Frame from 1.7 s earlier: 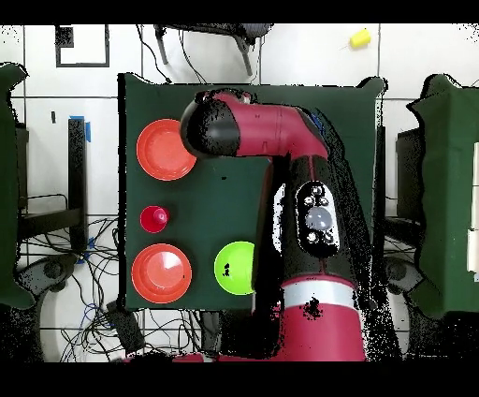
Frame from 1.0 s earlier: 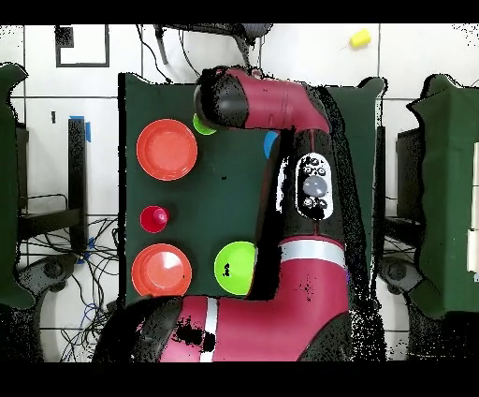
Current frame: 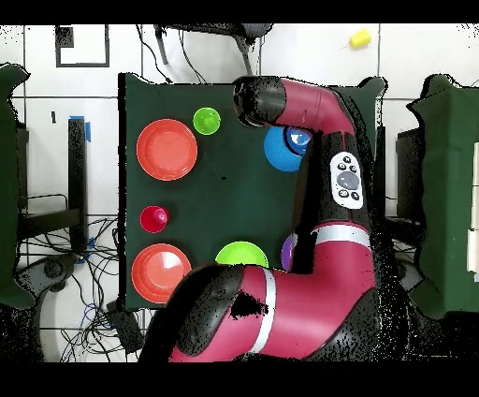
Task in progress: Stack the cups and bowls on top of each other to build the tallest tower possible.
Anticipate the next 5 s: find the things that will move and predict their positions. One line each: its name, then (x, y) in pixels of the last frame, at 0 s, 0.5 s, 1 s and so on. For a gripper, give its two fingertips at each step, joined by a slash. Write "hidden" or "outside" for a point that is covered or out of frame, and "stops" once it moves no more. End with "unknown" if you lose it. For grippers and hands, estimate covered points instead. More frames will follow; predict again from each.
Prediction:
gripper: (251, 95)/(265, 98) (245, 96)/(260, 99) (242, 89)/(257, 92) (234, 83)/(250, 86) (225, 88)/(240, 91) (210, 100)/(224, 102) (207, 104)/(222, 106) (207, 105)/(222, 107) (210, 104)/(224, 105) (219, 103)/(233, 104) (222, 107)/(236, 108)

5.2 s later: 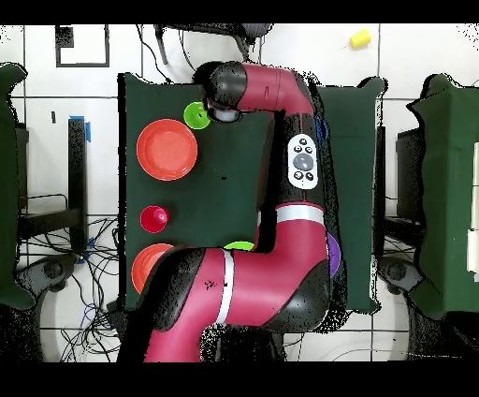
gripper: (221, 106)/(235, 108) (214, 101)/(229, 103) (212, 99)/(228, 101) (214, 101)/(229, 103) (215, 105)/(229, 108) (214, 105)/(228, 108) (210, 105)/(225, 107) (210, 99)/(225, 102) (210, 107)/(224, 109) (207, 113)/(221, 115) (204, 111)/(218, 114)

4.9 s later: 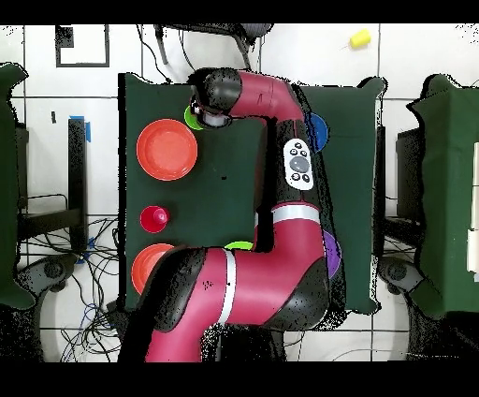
small green cup: (198, 116) (196, 115) (195, 111) (201, 120) (233, 127) (286, 143) (324, 167) (329, 171) (317, 163) (311, 158) (314, 155)
gripper: (204, 112)/(219, 114) (209, 114)/(209, 114) (209, 111)/(209, 111) (214, 123)/(214, 123) (251, 129)/(251, 129) (309, 146)/(309, 146) (345, 169)/(345, 169) (346, 173)/(346, 173) (331, 162)/(331, 162) (327, 156)/(327, 156) (329, 154)/(329, 154)

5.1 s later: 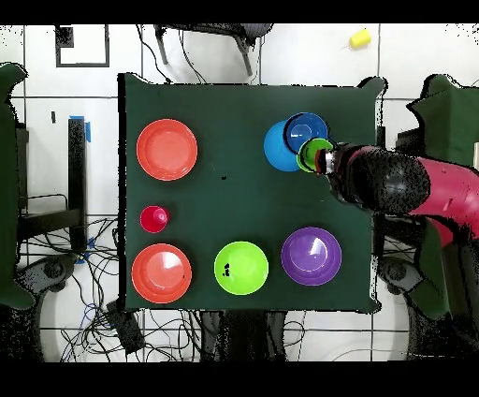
small green cup: (315, 155) (315, 157) (311, 156) (311, 154) (312, 153) (313, 153) (313, 150) (313, 145) stops
gripper: (331, 152)/(331, 152) (331, 155)/(331, 155) (325, 153)/(325, 153) (324, 149)/(324, 149) (326, 149)/(326, 149) (327, 149)/(327, 149) (327, 146)/(327, 146) (327, 141)/(327, 141) (326, 139)/(326, 139) stops

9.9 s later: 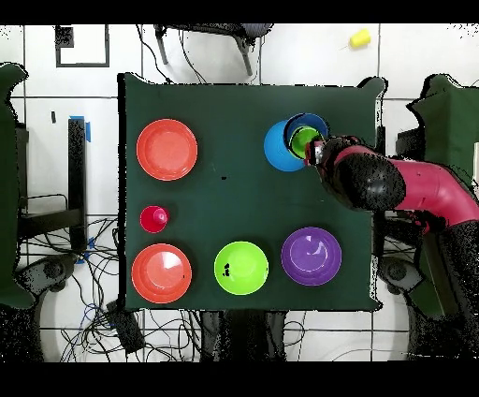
gripper: (319, 138)/(319, 138) (317, 139)/(317, 139) (315, 140)/(315, 140) (308, 143)/(323, 139) (307, 143)/(323, 139) (307, 141)/(323, 137) (308, 140)/(325, 136) (320, 146)/(338, 142) (324, 142)/(343, 139) (292, 132)/(311, 127) (252, 122)/(270, 116)

